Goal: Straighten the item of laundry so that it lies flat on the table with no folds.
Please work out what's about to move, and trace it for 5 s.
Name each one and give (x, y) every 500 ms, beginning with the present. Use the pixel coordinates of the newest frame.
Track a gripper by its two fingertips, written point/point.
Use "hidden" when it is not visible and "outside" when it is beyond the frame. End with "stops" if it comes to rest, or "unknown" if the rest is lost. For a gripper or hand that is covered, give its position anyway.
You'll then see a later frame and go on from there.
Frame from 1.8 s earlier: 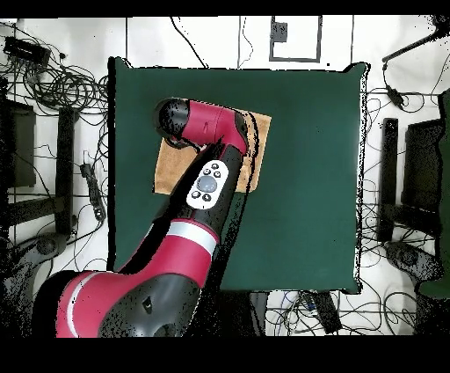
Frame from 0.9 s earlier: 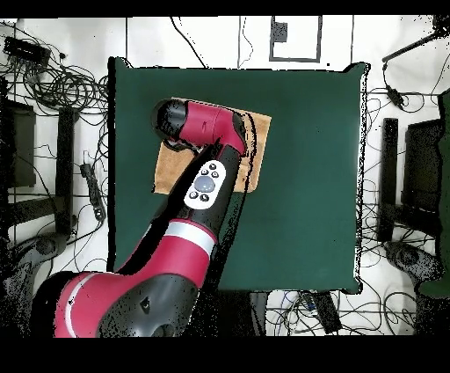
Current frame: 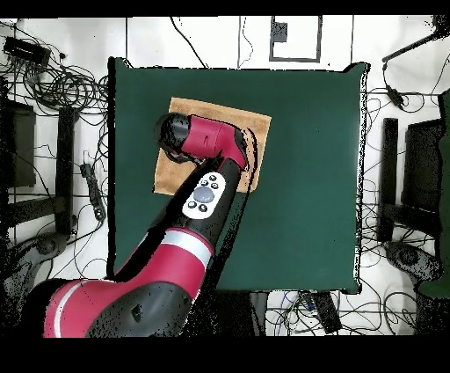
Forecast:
gripper: (208, 151)/(212, 163) (209, 151)/(214, 163) (207, 152)/(212, 164) (204, 155)/(208, 167) (203, 155)/(208, 167) stops

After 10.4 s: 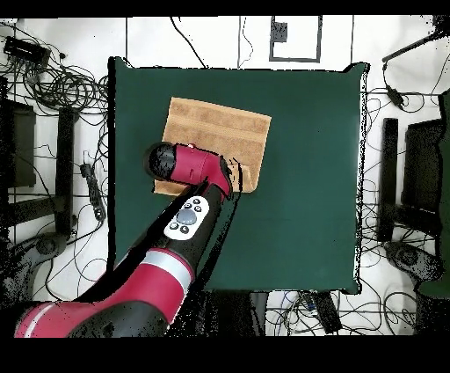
gripper: (203, 158)/(208, 170) (203, 158)/(208, 170) (203, 158)/(208, 170) (202, 158)/(208, 170) (203, 159)/(208, 171) (203, 161)/(209, 172) (204, 162)/(210, 173) (204, 162)/(210, 174) (205, 164)/(211, 175) stops

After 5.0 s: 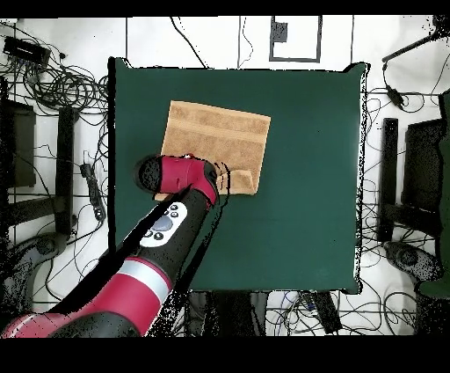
tan towel: (212, 153) (212, 153) (212, 154) (213, 155) (213, 157) (214, 159) (214, 159) (214, 160) (214, 161) stops
gripper: (206, 166)/(212, 177) (206, 167)/(213, 178) (207, 168)/(214, 179) (208, 170)/(215, 181) (212, 175)/(218, 186) (213, 177)/(219, 188) (213, 177)/(219, 188) (213, 179)/(219, 190) (214, 181)/(221, 192) (215, 181)/(221, 192) (218, 177)/(224, 187)

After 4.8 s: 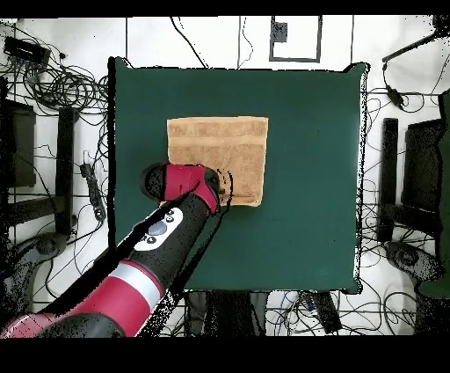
gripper: (217, 177)/(224, 188) (217, 176)/(223, 186) (218, 175)/(223, 185) (218, 171)/(222, 181) (217, 162)/(220, 172) (213, 156)/(217, 167) (209, 127)/(213, 140) (241, 96)/(247, 112) (267, 99)/(272, 115) (264, 108)/(270, 122) (262, 104)/(268, 119)

